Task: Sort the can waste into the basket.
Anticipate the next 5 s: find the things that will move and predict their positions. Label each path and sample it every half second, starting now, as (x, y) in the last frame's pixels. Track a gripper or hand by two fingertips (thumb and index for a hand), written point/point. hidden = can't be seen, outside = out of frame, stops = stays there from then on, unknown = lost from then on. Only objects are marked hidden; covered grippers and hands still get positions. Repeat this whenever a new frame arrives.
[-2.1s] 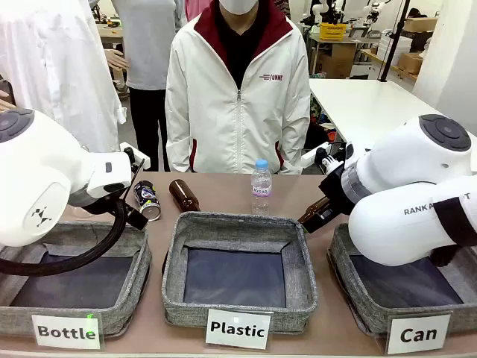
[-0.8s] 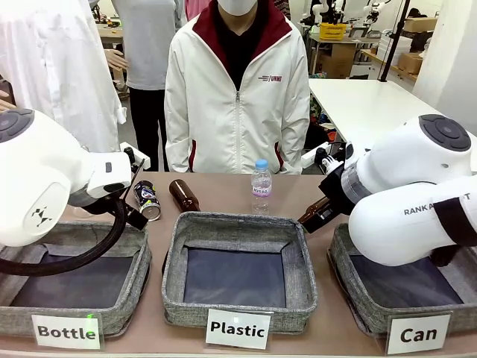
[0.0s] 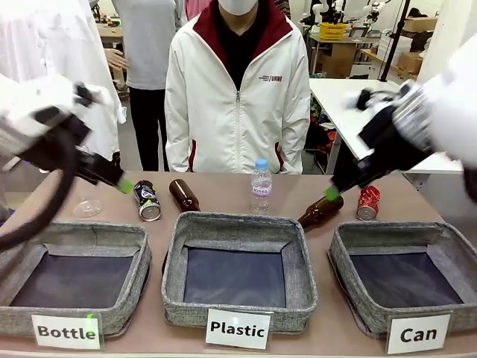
large clear plastic bottle: (78, 177) (78, 177) (78, 177) (78, 177) (78, 177) (88, 180) (141, 195) (193, 210) (230, 234) (239, 264) (239, 266)
hand on the left: outside outside outside outside (160, 149)/(155, 157) (87, 139)/(77, 159) (150, 164)/(136, 185) (212, 189)/(196, 210) (251, 219)/(235, 237) (244, 229)/(233, 238) (201, 143)/(200, 150)
robot's left gripper: (132, 192)/(104, 183) outside/(3, 175) outside outside outside stops
robot's right gripper: (355, 186)/(326, 194) (459, 181)/(437, 161) outside outside outside (446, 171)/(403, 155) (437, 167)/(394, 156) (426, 171)/(386, 165) (408, 182)/(374, 180) (393, 197)/(362, 195) (394, 205)/(362, 198)

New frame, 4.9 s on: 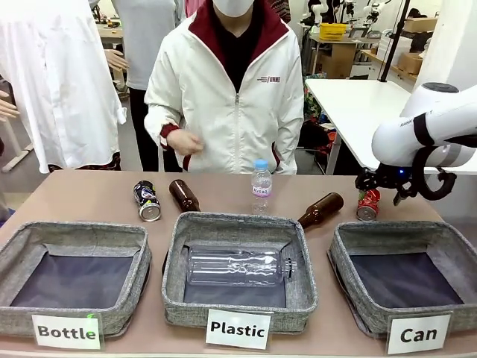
crushed red can: (368, 203) (368, 203) (368, 203) (370, 204) (379, 196) (399, 189) (432, 198) (447, 209) (451, 221) (439, 252) (431, 281)
brown glass bottle: (319, 212) (319, 212) (319, 212) (319, 212) (319, 212) (319, 212) (319, 212) (305, 186) (281, 143) (243, 132) (180, 164)
hand on the left: (201, 143)/(200, 150) outside outside outside outside outside outside outside (236, 131)/(239, 145) (229, 129)/(232, 150) (192, 155)/(183, 178)
hand on the right: outside outside outside outside outside outside (312, 195)/(326, 201) (298, 174)/(307, 183) (276, 139)/(276, 152) (247, 130)/(244, 142) (232, 137)/(230, 148)
robot's right gripper: (394, 204)/(362, 199) (392, 208)/(360, 197) (388, 213)/(357, 202) (373, 213)/(365, 211) (375, 213)/(366, 210) (395, 179)/(386, 177) (439, 194)/(431, 197) (470, 238)/(475, 246) (465, 227)/outside (464, 220)/outside (460, 218)/(463, 235)

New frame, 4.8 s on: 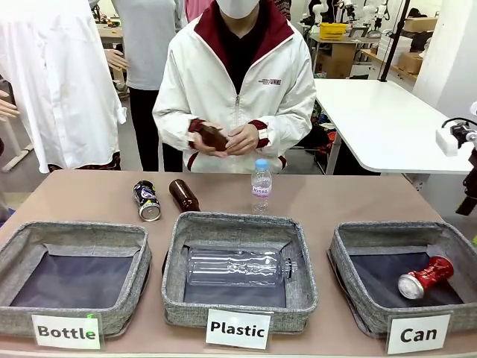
crushed red can: (426, 277) (438, 286) (438, 286) (436, 285) stops
brown glass bottle: (215, 139) (129, 203) (111, 256) (111, 276) stops
brown glass bottle: (186, 199) (186, 199) (186, 199) (186, 199) (186, 199) (186, 199) (186, 199) (186, 199) (186, 199) (187, 199) (166, 199)
hand on the left: (222, 128)/(225, 154) (146, 197)/(119, 213) (126, 245)/(97, 259) (144, 234)/(122, 245) (179, 187)/(165, 196) (214, 141)/(209, 146) (222, 140)/(218, 145) (230, 139)/(228, 143) (219, 157)/(212, 162) (205, 192)/(192, 197) (180, 205)/(159, 210)
hand on the right: (228, 134)/(226, 145) (237, 142)/(236, 153) (240, 145)/(240, 156) (235, 146)/(235, 156) (225, 148)/(225, 156) (215, 150)/(215, 155) (223, 150)/(224, 155) (232, 149)/(233, 154) (239, 149)/(240, 153) stops
robot's left gripper: outside outside outside outside outside outside outside outside (52, 165)/(40, 191) (113, 186)/(75, 186) (115, 165)/(74, 175)
robot's right gripper: (463, 215)/outside (460, 209)/(454, 200) (459, 175)/(461, 128) (455, 167)/(460, 117) (456, 170)/(460, 121) stops

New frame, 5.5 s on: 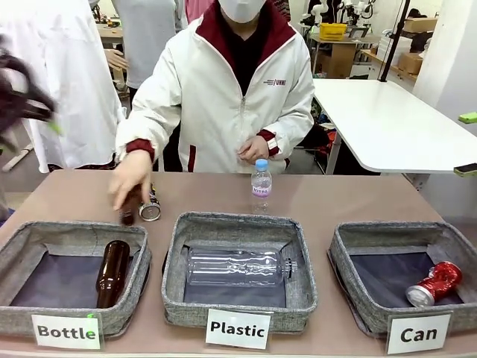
brown glass bottle: (130, 200) (101, 235) (72, 269) stops
small water bottle with blue cap: (261, 188) (261, 188) (261, 188) (261, 188) (261, 188) (261, 188) (261, 188) (261, 188) (261, 188) (250, 208) (240, 229)
hand on the left: (146, 201)/(117, 208) (117, 227)/(89, 238) (88, 252)/(62, 267) (187, 170)/(178, 177) (223, 136)/(220, 141) (219, 138)/(218, 142) (221, 142)/(221, 146) outside outside outside outside
hand on the right: (238, 151)/(240, 157) (238, 153)/(240, 158) (238, 154)/(240, 160) (229, 154)/(230, 160) (222, 153)/(223, 158) (222, 153)/(223, 158) (235, 154)/(238, 159) (267, 164)/(277, 178) (250, 195)/(266, 200) (255, 189)/(267, 194) (261, 184)/(268, 189)
robot's left gripper: (67, 137)/(26, 153) outside outside outside (70, 157)/(26, 174) (133, 171)/(93, 178) (157, 181)/(121, 188) (162, 191)/(129, 195) (161, 193)/(129, 198) (163, 196)/(131, 203) (156, 207)/(137, 210)

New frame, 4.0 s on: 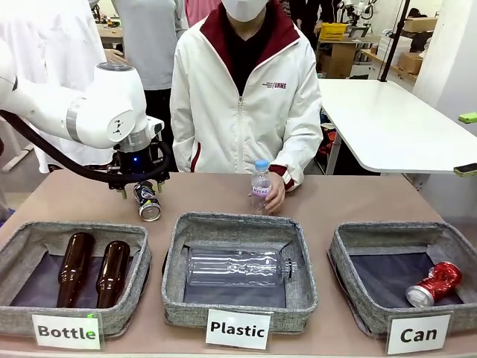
large clear plastic bottle: (239, 267) (239, 270) (239, 272) (239, 279) (240, 288) stops
crushed black can: (147, 201) (146, 201) (146, 202) (145, 202) (139, 187) (89, 186) (65, 203) (74, 210) (192, 175) (369, 171) (380, 206)
small water bottle with blue cap: (261, 188) (250, 208) (240, 229) (235, 252) (238, 255) stops
hand on the right: (250, 195)/(266, 200) (255, 189)/(267, 194) (261, 184)/(268, 189) (268, 169)/(271, 173) outside outside outside outside outside outside outside
robot's left gripper: (161, 193)/(129, 198) (163, 196)/(131, 203) (156, 207)/(137, 210) (154, 207)/(140, 210) (152, 195)/(138, 199) (111, 180)/(97, 184) (59, 227)/(54, 226) (67, 227)/(58, 224) (216, 178)/(206, 166) (374, 188)/(367, 175) (426, 225)/(420, 211)
robot's right gripper: (457, 170)/(461, 121) (457, 170)/(461, 121) (457, 170)/(461, 121) (457, 170)/(461, 121) (457, 170)/(461, 121) (457, 170)/(461, 121) (458, 170)/(461, 121) (459, 169)/(463, 120) outside outside outside

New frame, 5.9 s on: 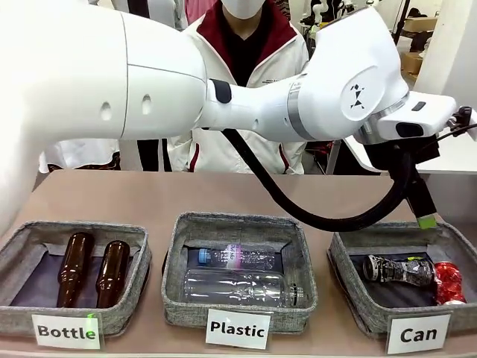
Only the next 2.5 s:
robot's left gripper: (432, 227)/(416, 198) (402, 211)/(385, 190) (274, 166)/(266, 158) (119, 146)/(113, 168) (85, 129)/(87, 168) (90, 116)/(90, 155)
robot's right gripper: outside outside outside/(472, 103) (393, 168)/(386, 126) (406, 181)/(413, 133) (399, 181)/(403, 135)

